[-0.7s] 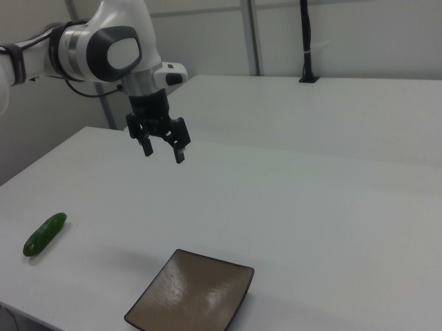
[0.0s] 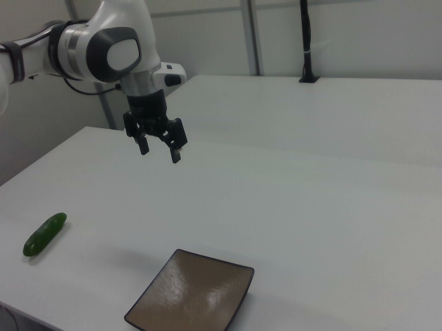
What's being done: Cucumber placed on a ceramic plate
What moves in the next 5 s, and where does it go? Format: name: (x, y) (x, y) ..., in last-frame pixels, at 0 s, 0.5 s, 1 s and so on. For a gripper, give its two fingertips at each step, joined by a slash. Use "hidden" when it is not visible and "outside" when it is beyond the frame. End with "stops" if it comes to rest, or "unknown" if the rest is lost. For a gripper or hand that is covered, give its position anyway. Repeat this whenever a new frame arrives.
green cucumber: (45, 234) (45, 234) (45, 234) (45, 234) (45, 234) (45, 234) (45, 234) (45, 234) (46, 234) (57, 228) (88, 213)
gripper: (176, 161)/(147, 154) (164, 159)/(135, 152) (141, 158)/(112, 152) (129, 163)/(101, 158) (115, 172)/(87, 167) (90, 188)/(64, 183) (54, 208)/(27, 204) (61, 232)/(36, 231) (56, 238)/(42, 238) (57, 237)/(45, 237) (80, 221)/(69, 221)

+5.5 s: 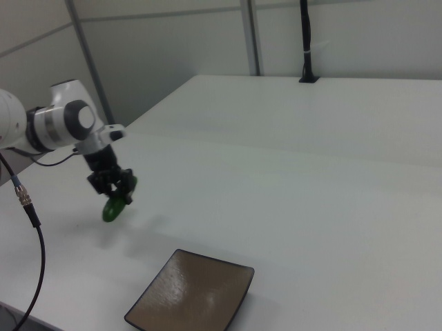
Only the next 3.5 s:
green cucumber: (119, 199) (149, 197) (166, 211) (170, 244) (177, 276) (187, 298) stops
gripper: (131, 203)/(119, 204) (175, 194)/(162, 195) (175, 209)/(161, 210) (182, 251)/(167, 250) (191, 268)/(167, 266) (196, 258)/(164, 255) (200, 192)/(170, 186) (177, 163)/(149, 156)

